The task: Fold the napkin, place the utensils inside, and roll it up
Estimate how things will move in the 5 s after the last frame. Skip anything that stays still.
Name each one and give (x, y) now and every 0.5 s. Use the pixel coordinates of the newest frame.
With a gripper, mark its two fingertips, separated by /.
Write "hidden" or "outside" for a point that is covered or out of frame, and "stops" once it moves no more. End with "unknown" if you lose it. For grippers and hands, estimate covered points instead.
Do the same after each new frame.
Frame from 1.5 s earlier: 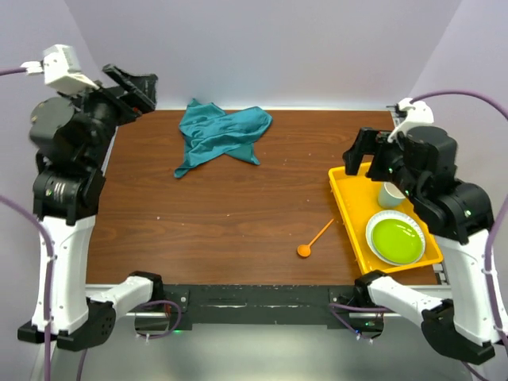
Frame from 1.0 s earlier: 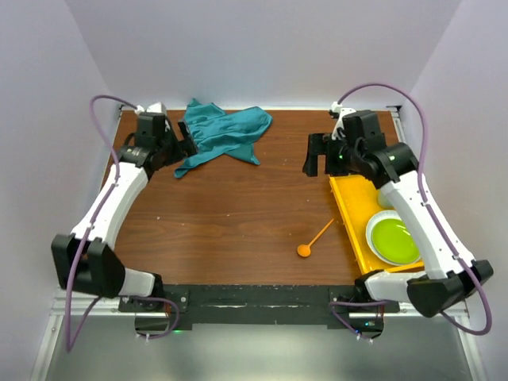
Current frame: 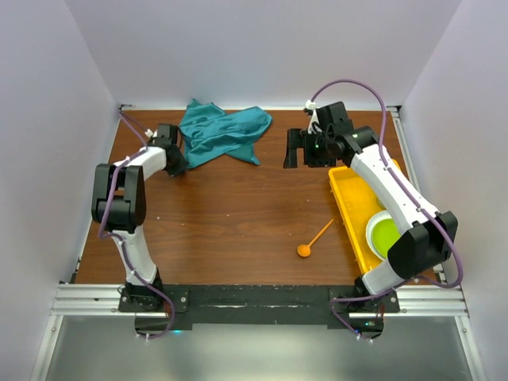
teal cloth napkin: (220, 134) (210, 153) (201, 173) (197, 181) (205, 177) (220, 165) (230, 172) (228, 192) (225, 211) (224, 218) (224, 218)
robot's left gripper: (182, 171)/(183, 171) (170, 205)/(170, 205) (168, 230)/(168, 230) (172, 222)/(172, 222) (168, 194)/(168, 194) (143, 149)/(143, 149) (127, 150)/(127, 150) (145, 144)/(145, 144) (148, 157)/(169, 150) (178, 186)/(182, 184) (186, 198)/(186, 198)
robot's right gripper: (285, 166)/(310, 165) (275, 183)/(300, 182) (239, 179)/(261, 183) (230, 162)/(243, 166) (238, 157)/(238, 157) (267, 120)/(267, 120) (310, 155)/(310, 155) (278, 127)/(278, 127) (262, 148)/(283, 152) (268, 182)/(285, 180) (274, 193)/(283, 192)

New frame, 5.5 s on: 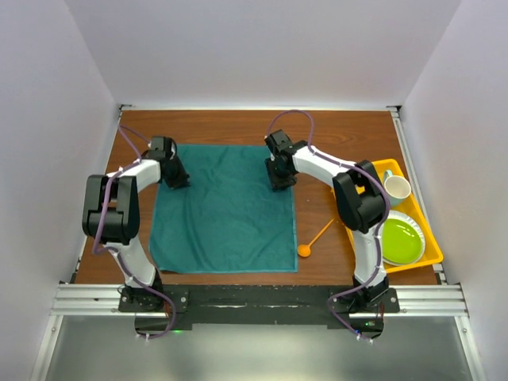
teal cloth napkin: (225, 210) (233, 189) (233, 189) (233, 189) (233, 189) (231, 189) stops
robot's left gripper: (189, 183)/(189, 183) (190, 169)/(191, 168) (157, 178)/(170, 168) (110, 167)/(124, 151) (85, 176)/(102, 165) (88, 183)/(106, 172) (90, 181)/(109, 171) (85, 185)/(106, 174) (86, 184)/(107, 173) (88, 186)/(109, 176) (99, 185)/(117, 174)
robot's right gripper: (275, 189)/(283, 188) (282, 162)/(293, 160) (240, 181)/(260, 170) (209, 257)/(217, 233) (188, 260)/(196, 237) (173, 240)/(178, 228) (159, 232)/(171, 215) (155, 252)/(160, 244) (155, 256)/(161, 245) (155, 256)/(155, 255) (162, 235)/(162, 235)

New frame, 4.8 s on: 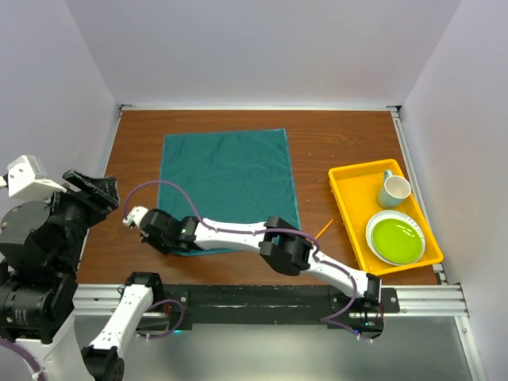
teal cloth napkin: (227, 192) (230, 187) (237, 183) (249, 172) (250, 171) stops
robot's left gripper: (94, 186)/(113, 176) (105, 179)/(121, 168) (121, 173)/(137, 163) (130, 167)/(146, 157) (138, 170)/(152, 160) (143, 168)/(156, 157) (145, 167)/(157, 157) (147, 167)/(159, 157) (149, 166)/(160, 156) (151, 168)/(163, 158) (153, 170)/(165, 160)
robot's right gripper: (159, 244)/(159, 244) (160, 211)/(160, 211) (212, 168)/(212, 168) (256, 131)/(256, 131) (273, 129)/(273, 129) (279, 125)/(279, 125) (281, 125)/(281, 125) stops

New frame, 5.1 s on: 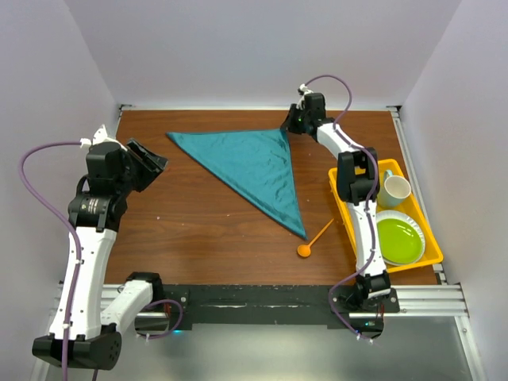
robot's left gripper: (155, 170)/(166, 160) (175, 153)/(178, 150) (184, 135)/(184, 135) (175, 136)/(175, 136) (173, 136)/(173, 136) (170, 133)/(170, 133) (206, 123)/(206, 123) (239, 175)/(239, 175) (239, 176)/(239, 176) stops
robot's right gripper: (281, 127)/(284, 128) (283, 136)/(297, 139) (271, 186)/(278, 186) (269, 195)/(275, 195) (273, 211)/(279, 212) (281, 214)/(286, 215) (284, 223)/(287, 223) (290, 232)/(292, 232) (294, 232)/(296, 232) (294, 232)/(297, 233) (294, 227)/(297, 228)

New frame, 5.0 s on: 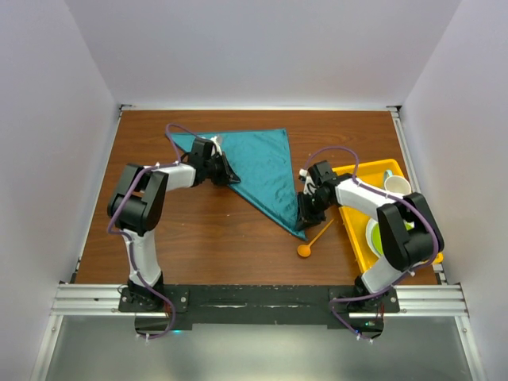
orange plastic spoon: (314, 240) (314, 240) (314, 240) (314, 240) (314, 240) (314, 241) (316, 242) (300, 210) (283, 197) (274, 203) (254, 224)
robot's left gripper: (239, 180)/(239, 180) (239, 180)/(239, 180) (239, 178)/(240, 178) (231, 171)/(235, 170) (212, 196)/(218, 195) (203, 213)/(211, 212) (210, 209)/(221, 207) (250, 209)/(261, 210) (269, 209)/(280, 211) (267, 209)/(267, 209) (246, 232)/(246, 232)
robot's right gripper: (295, 229)/(298, 229) (296, 228)/(299, 228) (297, 226)/(309, 227) (319, 220)/(335, 225) (315, 231)/(325, 235) (315, 232)/(322, 236) (321, 236)/(321, 236) (306, 204)/(306, 204) (286, 183)/(286, 183) (281, 191)/(293, 199) (283, 219)/(294, 188)

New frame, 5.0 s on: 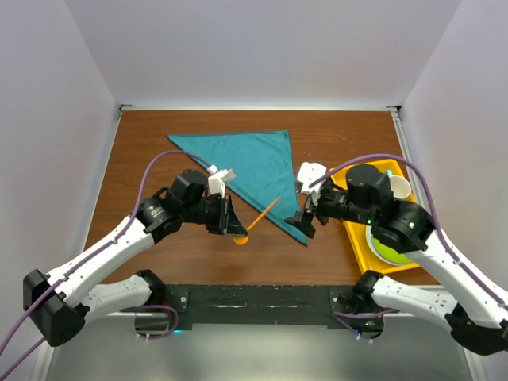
orange plastic spoon: (253, 225) (251, 235) (252, 234) (247, 226) (235, 194) (230, 177) stops
robot's left gripper: (246, 232)/(246, 232) (243, 242)/(243, 242) (246, 239)/(246, 239) (244, 237)/(244, 237) (160, 162)/(184, 155) (150, 169)/(173, 160) (156, 173)/(179, 165) (158, 172)/(181, 164) (160, 171)/(183, 163) (163, 173)/(186, 165) (178, 167)/(196, 154)
robot's right gripper: (283, 219)/(294, 188) (264, 219)/(260, 193) (260, 235)/(254, 217) (257, 228)/(257, 228) (234, 192)/(234, 192) (231, 181)/(231, 181) (235, 182)/(236, 182) (233, 178)/(233, 178) (232, 180)/(234, 179) (228, 178)/(234, 173) (238, 170)/(254, 163)

